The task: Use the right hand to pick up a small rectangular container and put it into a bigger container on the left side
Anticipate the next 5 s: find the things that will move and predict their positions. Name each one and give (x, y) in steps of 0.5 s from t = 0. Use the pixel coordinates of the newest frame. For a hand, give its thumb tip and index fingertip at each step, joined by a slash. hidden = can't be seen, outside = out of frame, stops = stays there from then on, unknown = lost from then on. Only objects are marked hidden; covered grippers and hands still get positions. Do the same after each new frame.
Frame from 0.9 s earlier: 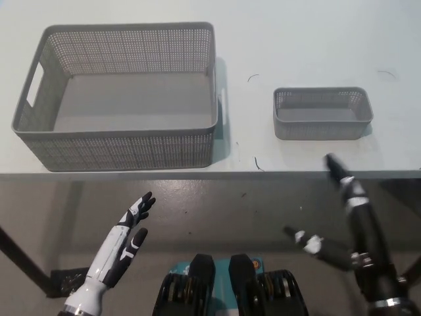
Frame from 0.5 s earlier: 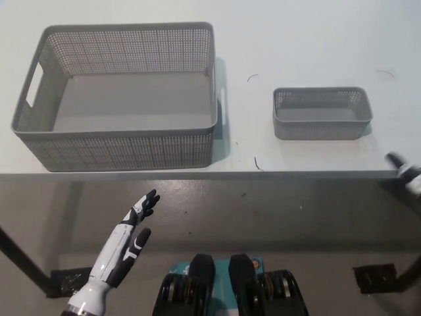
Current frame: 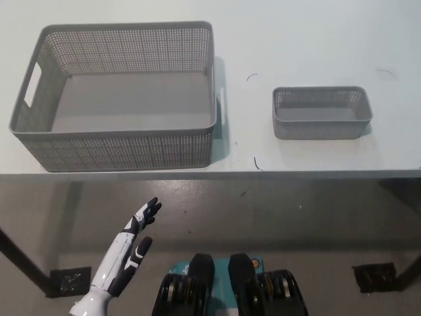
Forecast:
small gray rectangular basket: (322, 113) (322, 113) (322, 113) (322, 113) (322, 113) (325, 116) (327, 121) (320, 113) (310, 72) hidden (79, 0)
left hand: (149, 238)/(156, 198) (149, 241)/(155, 201) (150, 240)/(157, 200) (152, 238)/(158, 197) (153, 238)/(159, 197) (152, 237)/(159, 196) (153, 238)/(159, 197) (153, 239)/(159, 199) (153, 240)/(159, 199) (156, 243)/(163, 203) (163, 250)/(170, 209)
right hand: outside (357, 1)/(368, 0) (325, 53)/(314, 10) (325, 86)/(302, 40) (316, 107)/(295, 63) (321, 135)/(305, 91) (323, 148)/(309, 104) (308, 132)/(310, 87) (295, 90)/(305, 36) outside (47, 0)/(56, 0)

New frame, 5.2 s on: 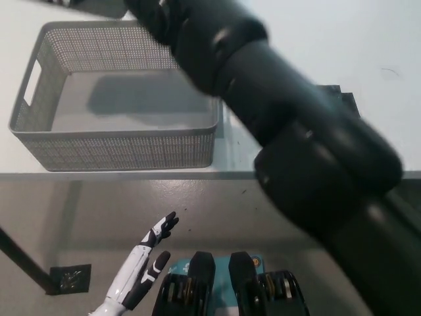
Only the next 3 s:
small gray rectangular basket: (79, 0) (91, 66) (131, 115) (132, 118) stops
left hand: (167, 253)/(174, 213) (171, 253)/(177, 212) (172, 251)/(178, 210) (171, 252)/(177, 211) (170, 252)/(176, 213) (170, 252)/(176, 214) (170, 241)/(176, 202)
right hand: (47, 0)/(56, 0) (76, 78)/(66, 12) (97, 71)/(90, 17) (118, 26)/(126, 0) (193, 11)/(209, 0) (256, 179)/(266, 114) (257, 267)/(270, 185)

